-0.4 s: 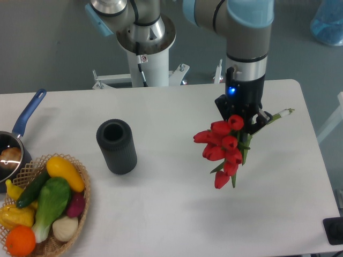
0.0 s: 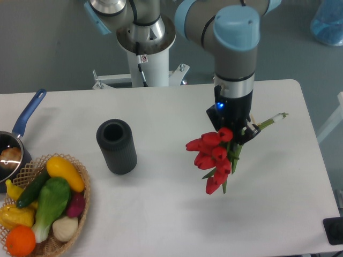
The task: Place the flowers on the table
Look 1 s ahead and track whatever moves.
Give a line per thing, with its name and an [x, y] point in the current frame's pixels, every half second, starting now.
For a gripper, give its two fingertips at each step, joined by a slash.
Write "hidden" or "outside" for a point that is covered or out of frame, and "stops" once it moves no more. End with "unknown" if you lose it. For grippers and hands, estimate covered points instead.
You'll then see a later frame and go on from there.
red tulip bouquet: [223, 148] [209, 161] [196, 168]
robot gripper: [233, 133]/[242, 142] [217, 147]/[226, 157] [202, 155]/[212, 164]

